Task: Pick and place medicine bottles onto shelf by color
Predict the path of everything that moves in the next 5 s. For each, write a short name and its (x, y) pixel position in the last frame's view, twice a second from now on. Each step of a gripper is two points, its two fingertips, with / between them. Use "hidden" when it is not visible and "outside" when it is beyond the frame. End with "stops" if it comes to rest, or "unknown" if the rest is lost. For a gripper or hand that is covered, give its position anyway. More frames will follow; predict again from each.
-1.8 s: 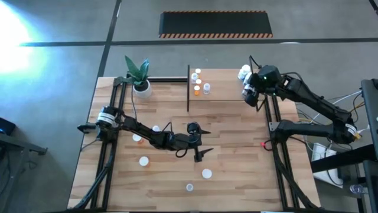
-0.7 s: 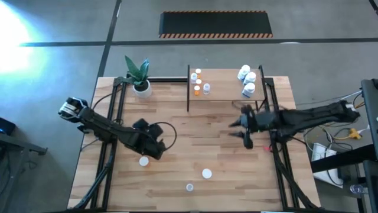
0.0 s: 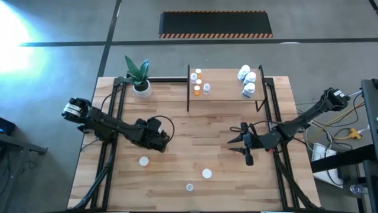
small white bottle: (207, 89) (207, 89) (207, 89) (207, 89) (207, 89) (215, 79) (220, 73) stops
robot's left gripper: (154, 124)/(163, 130) (158, 127)/(167, 131) (162, 108)/(171, 113) (162, 90)/(171, 96) stops
robot's right gripper: (228, 149)/(228, 143) (227, 145)/(227, 141) (211, 112)/(212, 106) (201, 87)/(204, 79) (204, 89)/(206, 82) (209, 83)/(210, 80) (218, 72)/(219, 68) (216, 68)/(220, 60) (195, 72)/(197, 64) (192, 77)/(192, 70) (192, 78)/(192, 73)

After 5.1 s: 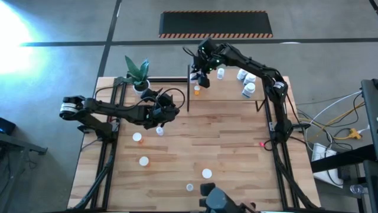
small white bottle: (193, 78) (200, 73) (223, 83) (222, 83) stops
large orange bottle with white cap: (138, 138) (138, 138) (138, 138) (138, 138) (138, 138) (138, 138) hidden hidden hidden hidden (213, 134)
robot's left gripper: (163, 89)/(171, 95) (163, 89)/(171, 95) (163, 89)/(171, 95) (164, 89)/(172, 95) (166, 93)/(174, 100) (146, 124)/(152, 132) (131, 137)/(136, 145) (139, 135)/(143, 143) (151, 140)/(154, 146) (201, 135)/(202, 141) (212, 128)/(213, 136)
robot's right gripper: (192, 78)/(192, 74) (198, 73)/(198, 69) (220, 83)/(222, 79) (218, 80)/(221, 76) (220, 79)/(225, 71) (218, 124)/(216, 114) (220, 128)/(218, 120) (225, 129)/(223, 121) (233, 134)/(231, 126) (236, 134)/(236, 127) (237, 130)/(239, 123)

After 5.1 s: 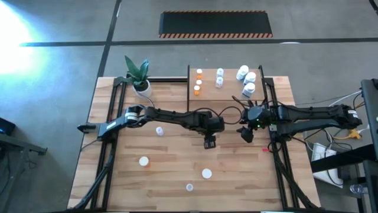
large orange bottle with white cap: (213, 134) (213, 134) (213, 134) (213, 134) (215, 133) (222, 119) (233, 86) (231, 82) (229, 78) stops
robot's left gripper: (212, 128)/(214, 136) (214, 129)/(215, 138) (206, 123)/(208, 135) (195, 131)/(200, 143) (198, 135)/(203, 146) stops
robot's right gripper: (237, 130)/(239, 124) (232, 134)/(234, 127) (223, 136)/(223, 128) (215, 138)/(216, 128) (211, 138)/(211, 131) (220, 121)/(222, 115) (229, 85)/(233, 79) (228, 79)/(233, 74) (226, 78)/(231, 73) (227, 76)/(231, 71) (227, 75)/(234, 69)

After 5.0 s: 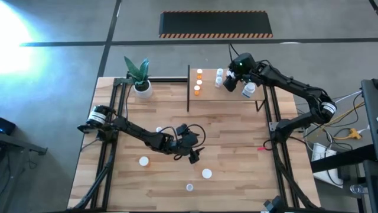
robot's left gripper: (199, 135)/(204, 147) (199, 135)/(204, 147) (200, 135)/(205, 147) (200, 136)/(205, 147) (200, 136)/(205, 147) (200, 136)/(205, 147) (200, 136)/(205, 147) (200, 136)/(205, 148) (196, 132)/(202, 144) (185, 140)/(190, 152) (183, 140)/(188, 151)
robot's right gripper: (227, 75)/(234, 69) (232, 70)/(238, 64) (242, 67)/(242, 66) (245, 66)/(245, 66) (247, 73)/(247, 73) (249, 88)/(249, 88) (251, 86)/(251, 86) (255, 81)/(255, 81) (243, 93)/(243, 93) (224, 146)/(224, 146) (215, 174)/(211, 162)

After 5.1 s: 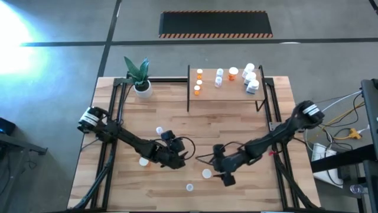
large orange bottle with white cap: (207, 174) (208, 171) (220, 139) (234, 92) (234, 82) stops
large orange bottle with white cap: (145, 162) (145, 162) (145, 162) (145, 162) (145, 162) (145, 162) hidden hidden (146, 161) (152, 159) (157, 158)
robot's left gripper: (183, 140)/(188, 151) (183, 140)/(188, 151) (184, 140)/(189, 151) (185, 140)/(190, 151) (185, 140)/(190, 151) (186, 140)/(191, 151) (177, 138)/(180, 151) (130, 160)/(136, 172) (139, 157)/(143, 166) (149, 157)/(152, 163) (155, 156)/(158, 163)
robot's right gripper: (213, 176)/(209, 163) (206, 183)/(203, 173) (215, 144)/(215, 136) (233, 86)/(237, 81) (229, 83)/(234, 78) (230, 77)/(237, 70) (222, 106)/(225, 97) (222, 147)/(222, 137) (226, 153)/(226, 142) stops

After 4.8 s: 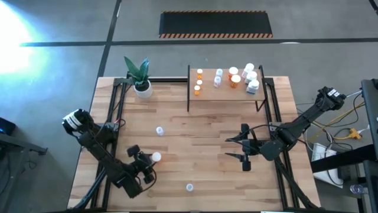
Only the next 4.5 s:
large orange bottle with white cap: (157, 158) (159, 159) (162, 160) (171, 158) (192, 147) (208, 144) (218, 142) (223, 139) (226, 138) (229, 137)
robot's left gripper: (153, 155)/(156, 162) (158, 153)/(162, 162) (166, 152)/(171, 162) (178, 156)/(180, 162) (202, 140)/(203, 146) (216, 137)/(218, 144) (211, 133)/(213, 143) (212, 135)/(212, 146) (222, 136)/(221, 147) (223, 136)/(221, 147)
robot's right gripper: (226, 153)/(225, 142) (226, 153)/(225, 142) (226, 153)/(225, 142) (226, 153)/(226, 143) (233, 156)/(233, 147) (235, 154)/(237, 146) (236, 152)/(237, 144) (236, 150)/(238, 141) (234, 143)/(237, 136) (234, 150)/(235, 142)

